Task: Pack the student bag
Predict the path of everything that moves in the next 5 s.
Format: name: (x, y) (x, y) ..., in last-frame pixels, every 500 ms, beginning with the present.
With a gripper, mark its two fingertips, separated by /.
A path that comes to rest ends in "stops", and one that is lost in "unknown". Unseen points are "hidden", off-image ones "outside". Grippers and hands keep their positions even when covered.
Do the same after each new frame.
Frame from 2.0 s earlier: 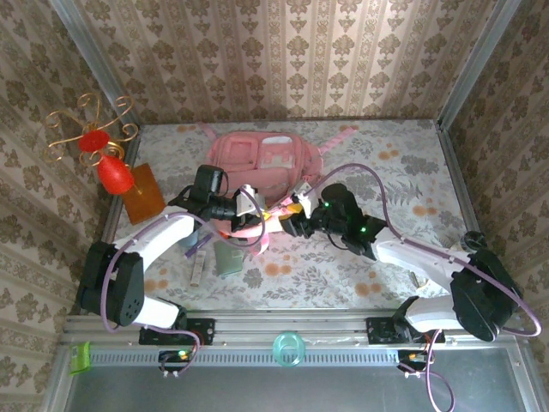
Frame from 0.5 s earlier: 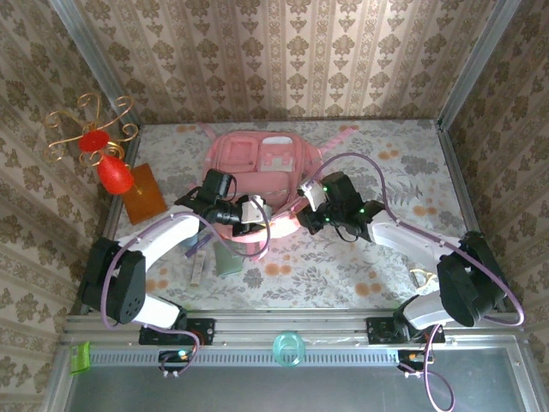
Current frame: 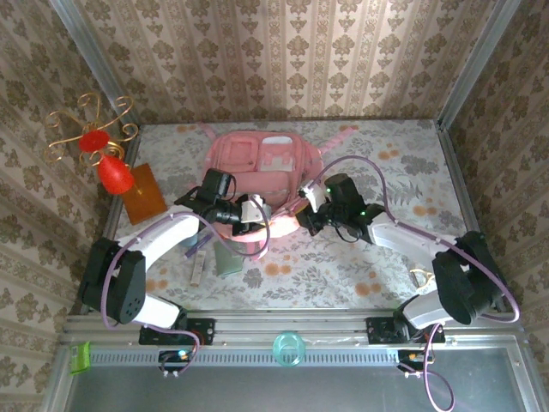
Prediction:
pink backpack: (262, 184) (262, 184) (262, 184) (262, 185) (264, 183) (268, 180) (279, 187) (280, 191) (286, 187) (294, 181) (297, 177)
robot's left gripper: (270, 220)/(270, 221) (270, 220)/(269, 221) (270, 221)/(270, 222) (274, 222)/(274, 223) (269, 217)/(269, 218) (264, 212)/(264, 213) (308, 226)/(308, 227) (299, 234)/(298, 235) (291, 229)/(291, 230) (257, 191)/(258, 197) (212, 167)/(231, 177)
robot's right gripper: (296, 216)/(296, 215) (289, 216)/(291, 214) (288, 220)/(289, 219) (297, 220)/(297, 220) (329, 204)/(329, 204) (330, 188)/(330, 188) (352, 181)/(367, 180) (336, 176)/(355, 178) (347, 173)/(348, 173) (352, 201)/(353, 201) (319, 216)/(325, 218)

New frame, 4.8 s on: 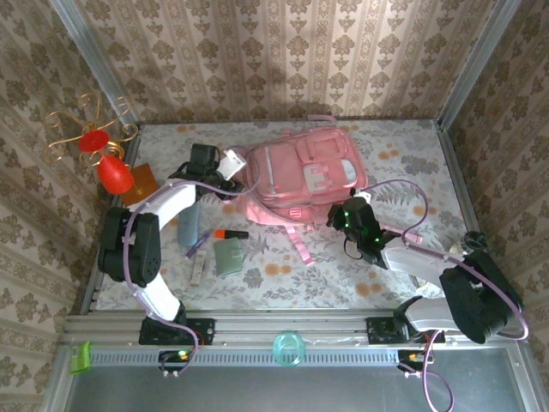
robot's left gripper: (226, 173)/(239, 185) (214, 168)/(234, 170) (290, 200)/(303, 202) (293, 213)/(306, 214) (293, 207)/(306, 208) (292, 206)/(300, 206) (290, 202)/(296, 202) (289, 202)/(297, 202) (288, 205)/(296, 205) (287, 208)/(294, 209) (291, 206)/(293, 206)
robot's right gripper: (333, 209)/(334, 210) (322, 214)/(331, 215) (327, 194)/(332, 195) (324, 195)/(330, 196) stops

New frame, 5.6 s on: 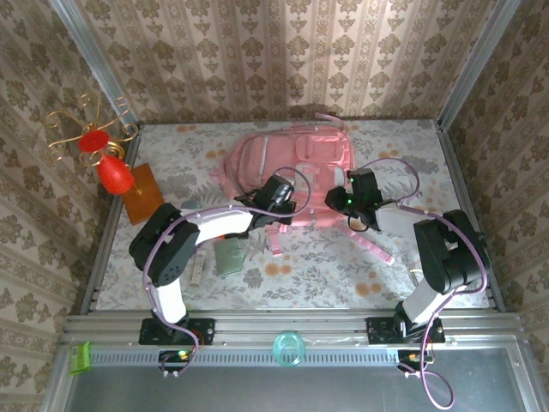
pink backpack: (288, 177) (289, 178) (289, 179) (289, 180) (291, 182) (296, 183) (297, 184) (298, 184) (299, 183) (302, 182) (308, 185)
robot's left gripper: (286, 207)/(287, 207) (284, 208)/(284, 208) (291, 211)/(292, 211) (298, 215)/(298, 215) (296, 216)/(297, 216) (299, 214)/(299, 214) (297, 216)/(297, 216) (298, 219)/(302, 221) (300, 219)/(300, 219) (303, 219)/(308, 220) (308, 218)/(308, 218)
robot's right gripper: (330, 199)/(334, 201) (332, 196)/(341, 200) (307, 212)/(318, 218) (316, 202)/(323, 212) (325, 204)/(325, 204) (331, 201)/(331, 202) (327, 203)/(327, 203) (328, 203)/(328, 203) (329, 202)/(329, 203) (329, 204)/(330, 204) (335, 206)/(335, 207)

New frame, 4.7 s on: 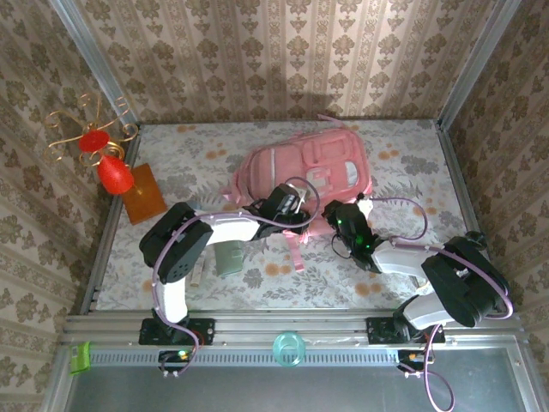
pink backpack: (304, 182) (311, 185) (320, 182) (324, 178) (327, 175) (327, 175) (327, 175) (327, 176) (326, 176) (323, 176) (315, 178)
robot's left gripper: (305, 217)/(307, 217) (307, 217)/(307, 217) (291, 218)/(291, 218) (273, 218)/(273, 218) (300, 209)/(310, 214) (299, 210)/(310, 216) (302, 217)/(310, 222) (305, 219)/(307, 220) (296, 215)/(297, 215) (285, 215)/(286, 215) (294, 220)/(295, 220)
robot's right gripper: (331, 204)/(331, 204) (338, 206)/(338, 206) (352, 204)/(352, 204) (369, 187)/(369, 187) (362, 192)/(362, 192) (361, 192)/(362, 193) (360, 192)/(361, 192) (361, 193)/(361, 193) (366, 197)/(366, 197) (363, 188)/(363, 188) (345, 184)/(362, 190)

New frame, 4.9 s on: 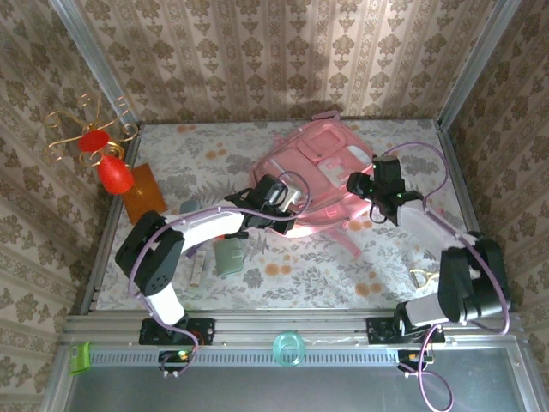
pink backpack: (315, 178) (318, 179) (318, 179) (328, 179) (335, 179) stops
robot's left gripper: (292, 220)/(293, 220) (301, 221)/(302, 222) (302, 222)/(303, 222) (292, 214)/(292, 214) (275, 215)/(276, 215) (289, 205)/(297, 210) (294, 212)/(301, 217) (293, 216)/(300, 220) (292, 214)/(296, 216) (288, 211)/(288, 211) (286, 209)/(286, 210)
robot's right gripper: (352, 182)/(367, 187) (320, 207)/(335, 216) (326, 206)/(326, 206) (345, 206)/(345, 206) (354, 203)/(354, 203) (352, 204)/(353, 204) (352, 204)/(353, 204) (352, 204)/(352, 204) (351, 203)/(352, 203) (357, 203)/(357, 203) (359, 201)/(359, 201)

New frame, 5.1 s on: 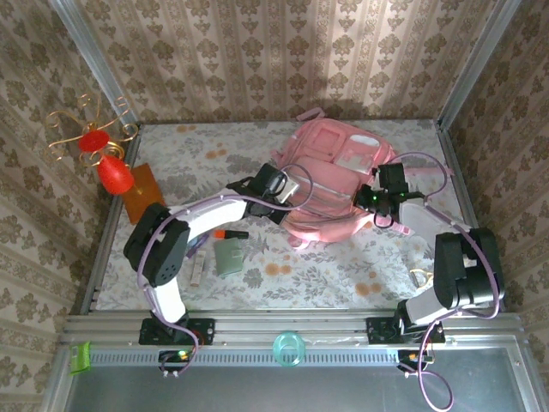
pink backpack: (332, 179) (330, 181) (328, 183) (327, 184) (324, 187) (324, 190) (328, 191) (326, 191) (316, 189) stops
robot's left gripper: (285, 210)/(285, 210) (286, 215)/(287, 215) (293, 220)/(293, 221) (286, 219)/(286, 220) (270, 220)/(271, 220) (285, 228)/(285, 228) (281, 226)/(282, 226) (275, 218)/(275, 218) (284, 227)/(285, 227) (291, 229)/(291, 229) (292, 230)/(292, 230)
robot's right gripper: (359, 199)/(359, 200) (355, 191)/(368, 196) (349, 208)/(363, 215) (363, 210)/(363, 210) (369, 194)/(374, 196) (338, 213)/(357, 222) (350, 214)/(350, 215) (358, 209)/(360, 210) (346, 186)/(358, 190) (335, 211)/(348, 220) (320, 215)/(330, 225)

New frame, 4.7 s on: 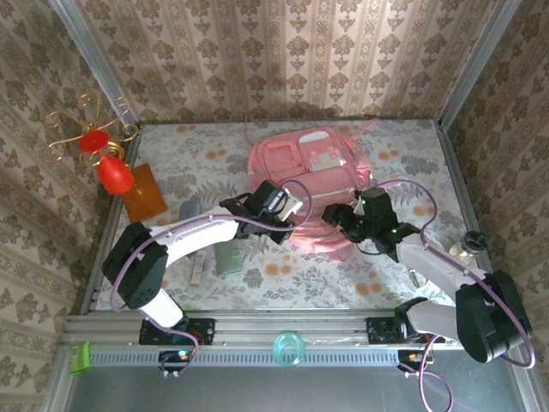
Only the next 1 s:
robot's right gripper: (323, 216)/(335, 225) (322, 215)/(331, 225) (335, 209)/(335, 209)

